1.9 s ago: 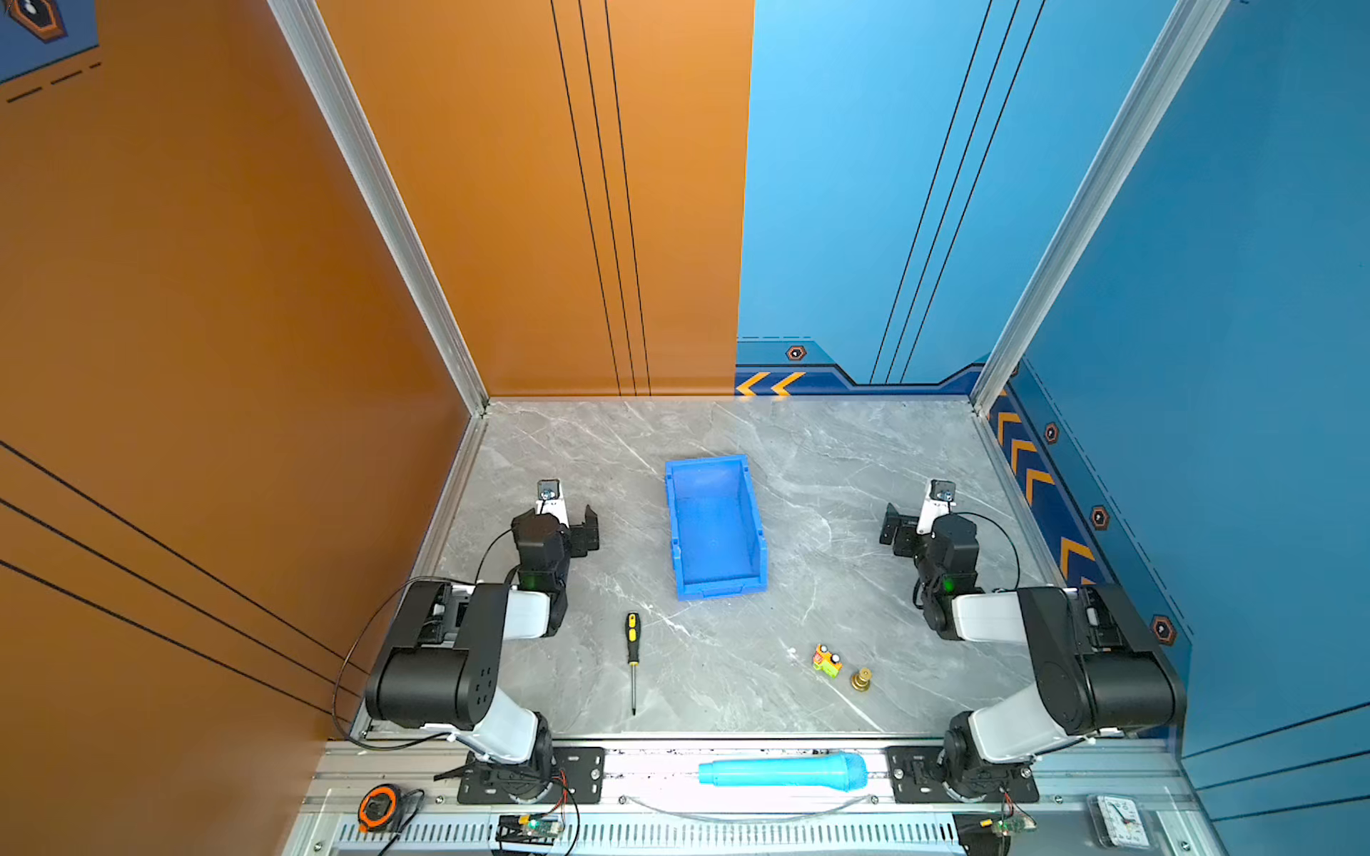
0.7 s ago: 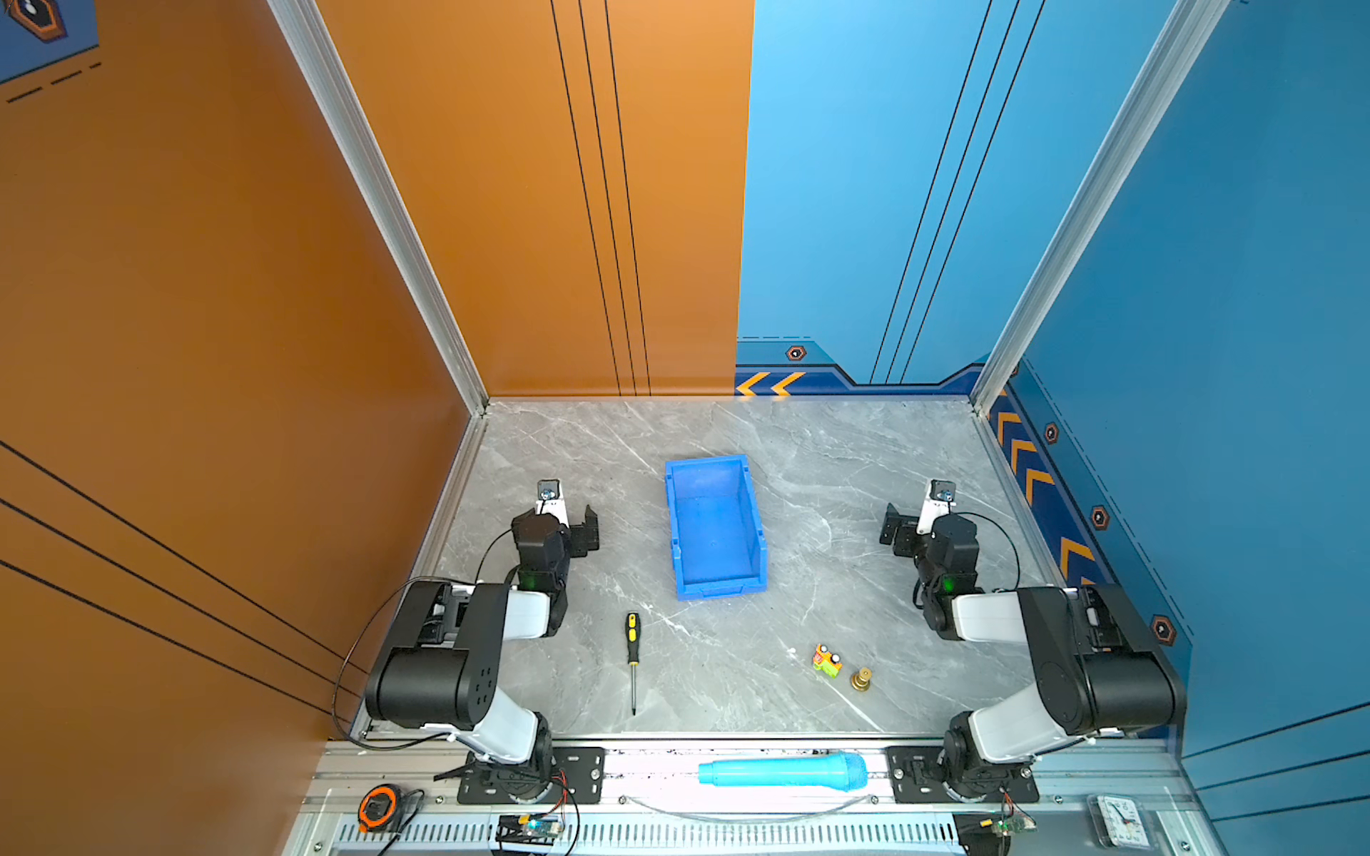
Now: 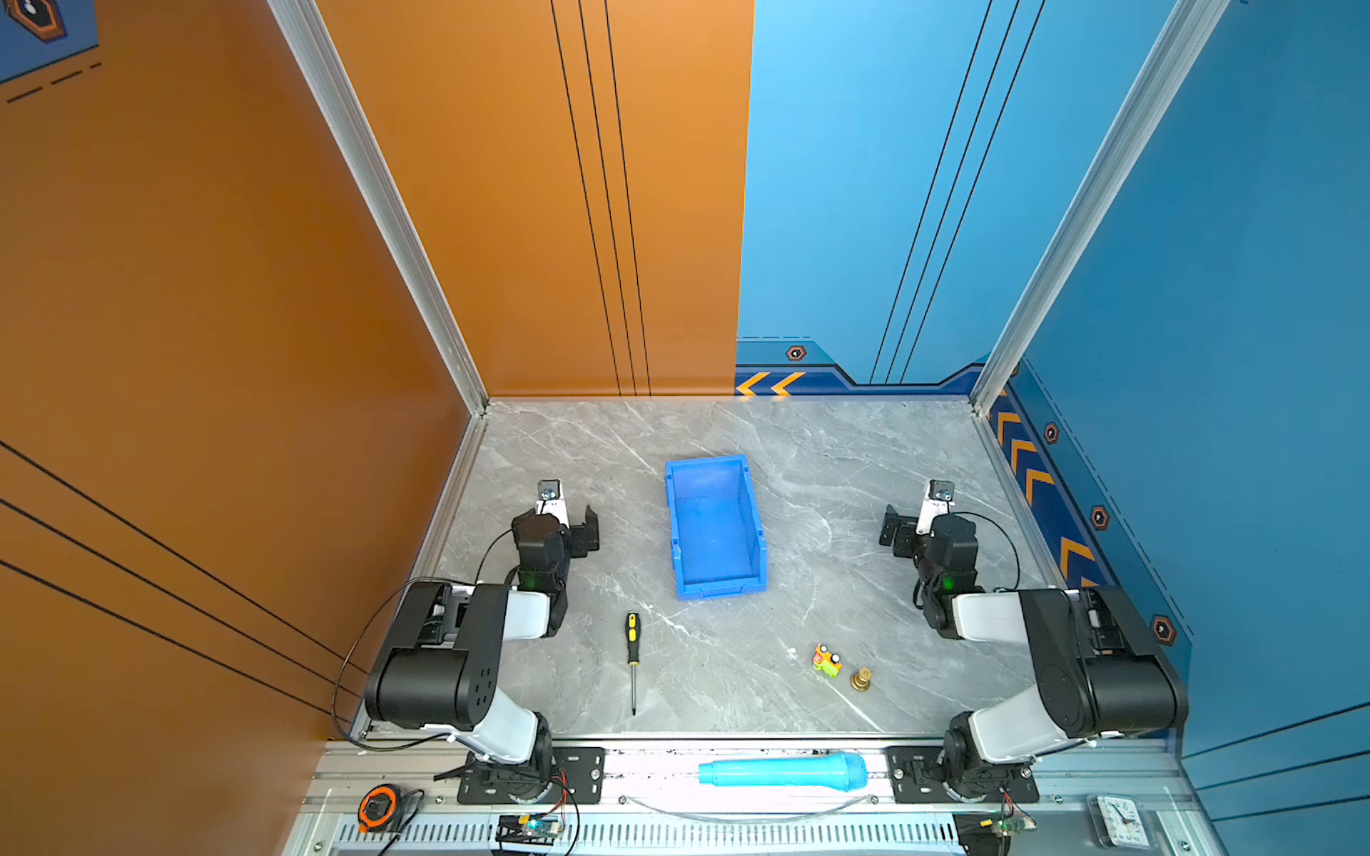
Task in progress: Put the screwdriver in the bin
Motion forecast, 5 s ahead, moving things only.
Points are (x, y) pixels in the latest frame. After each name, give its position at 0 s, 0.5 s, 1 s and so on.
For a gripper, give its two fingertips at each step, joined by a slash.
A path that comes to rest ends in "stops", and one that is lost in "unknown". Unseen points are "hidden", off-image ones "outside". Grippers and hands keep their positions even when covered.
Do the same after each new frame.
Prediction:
black and yellow screwdriver: (634, 659) (634, 659) (634, 659) (634, 659) (634, 659) (634, 659) (634, 659) (634, 659) (634, 659) (634, 656) (644, 603)
robot's left gripper: (537, 511)/(588, 509) (532, 514)/(585, 510) (546, 510)/(603, 508) (565, 528)/(623, 521) (594, 552)/(650, 544) (614, 580)/(668, 574) (609, 604)/(660, 597) (613, 627)/(649, 623) (627, 630)/(642, 629) (627, 629)/(641, 628) (634, 572)/(649, 570)
robot's right gripper: (889, 508)/(943, 514) (872, 505)/(928, 505) (871, 495)/(934, 494) (838, 519)/(897, 510) (793, 554)/(846, 532) (769, 572)/(815, 541) (754, 578)/(796, 546) (751, 576)/(793, 544) (751, 575)/(794, 543) (753, 572)/(796, 541) (758, 555)/(803, 527)

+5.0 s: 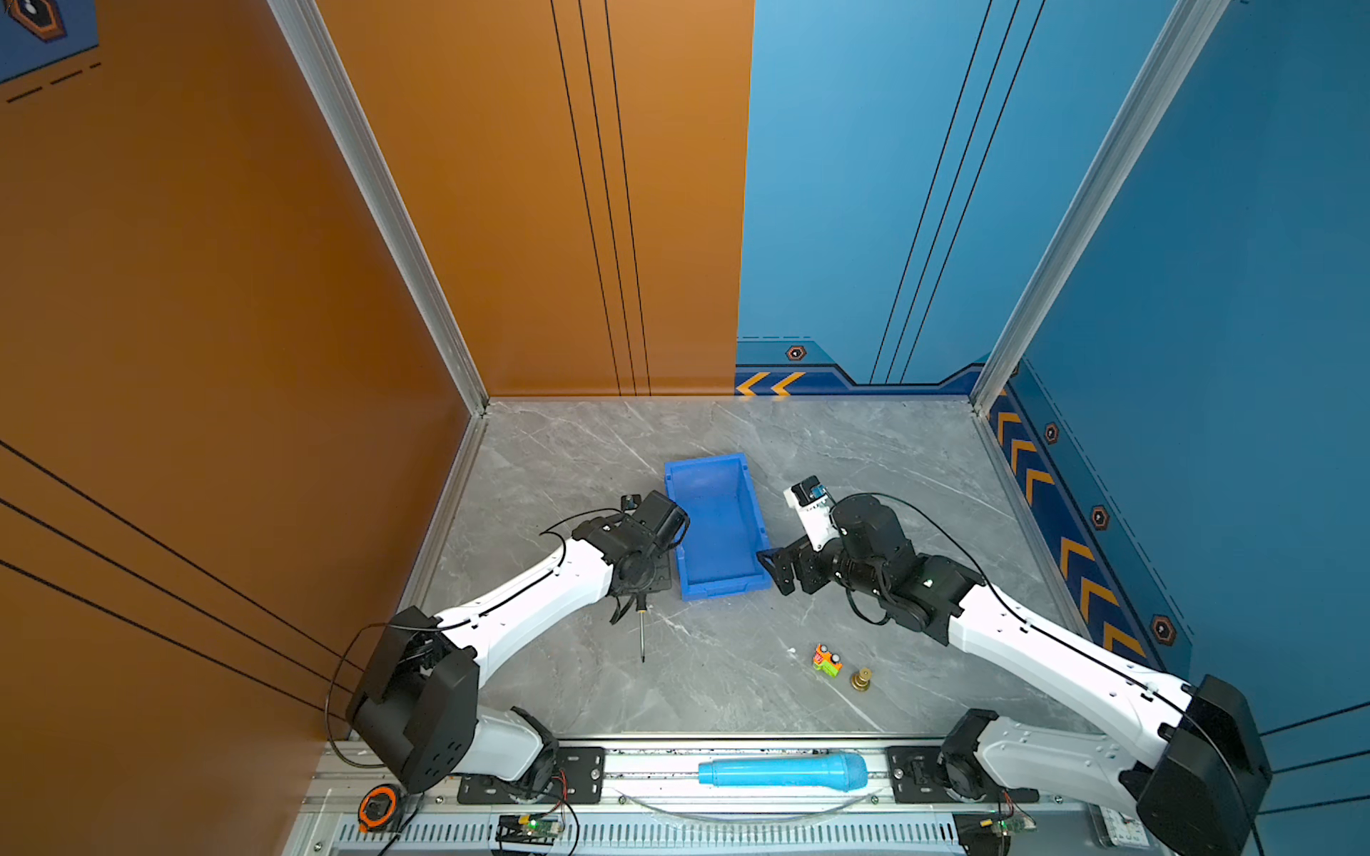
black and yellow screwdriver: (642, 608) (661, 539) (704, 507) (716, 515) (721, 525) (719, 532) stops
robot's left gripper: (634, 576)/(648, 575) (653, 505)/(668, 503) (696, 478)/(710, 476) (707, 490)/(720, 488) (709, 497)/(722, 494) (710, 506)/(722, 504) (710, 512)/(722, 510) (710, 512)/(722, 510) (704, 511)/(726, 508) (700, 484)/(735, 481) (683, 493)/(740, 498)
robot's right gripper: (758, 556)/(803, 528) (762, 538)/(808, 513) (766, 532)/(813, 511) (773, 533)/(822, 514) (775, 532)/(825, 514) (777, 533)/(826, 515) (777, 533)/(827, 514) (778, 532)/(828, 514) (779, 531)/(829, 513) (787, 531)/(838, 514) (805, 523)/(859, 513)

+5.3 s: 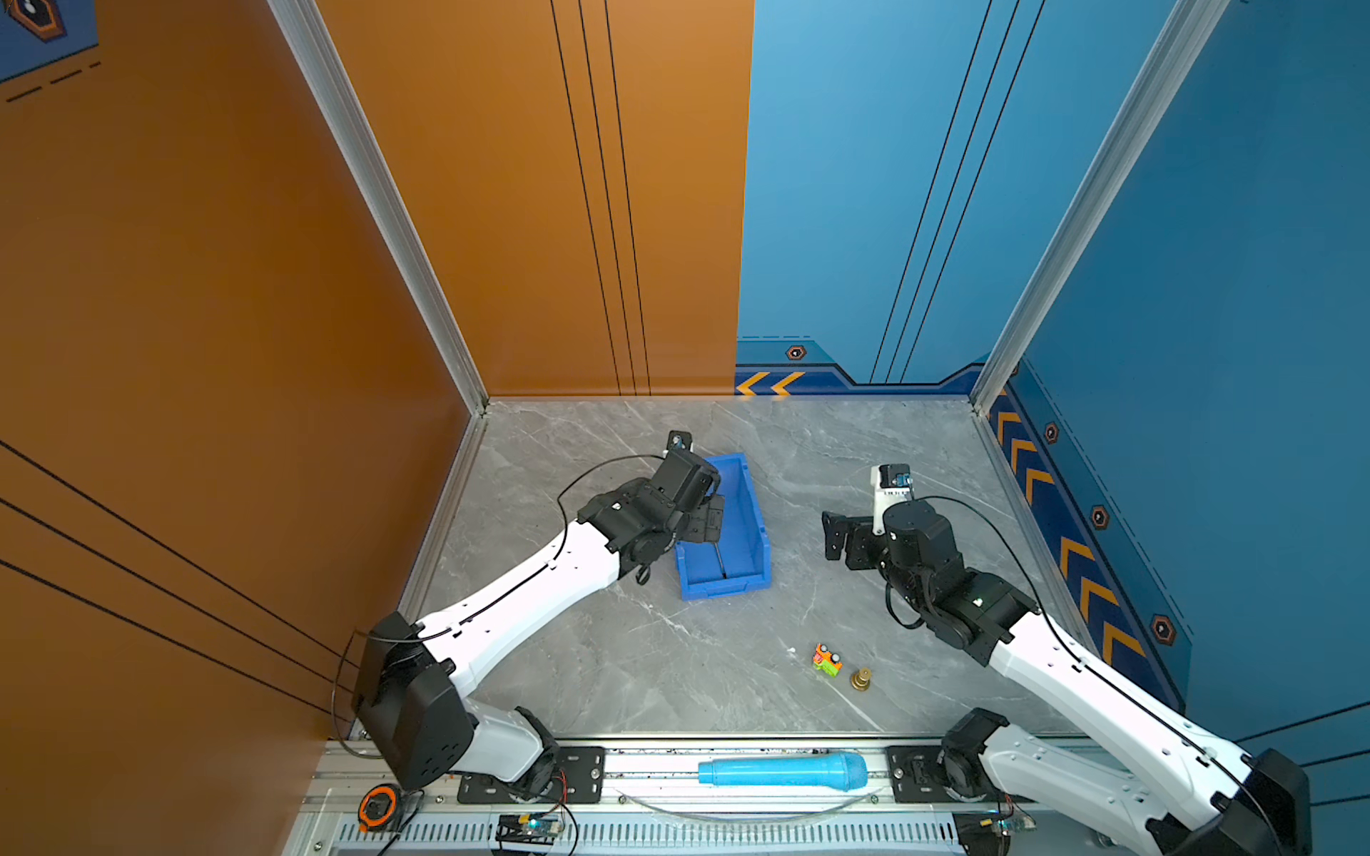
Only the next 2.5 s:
robot's left gripper: (653, 499)/(710, 506) (550, 527)/(608, 521) (502, 551)/(558, 536) (503, 543)/(557, 532) (514, 523)/(567, 512) (532, 520)/(583, 516)
robot's right gripper: (825, 516)/(882, 514) (866, 511)/(926, 520) (894, 522)/(952, 531) (889, 523)/(943, 528) (893, 511)/(947, 518) (894, 506)/(948, 514)

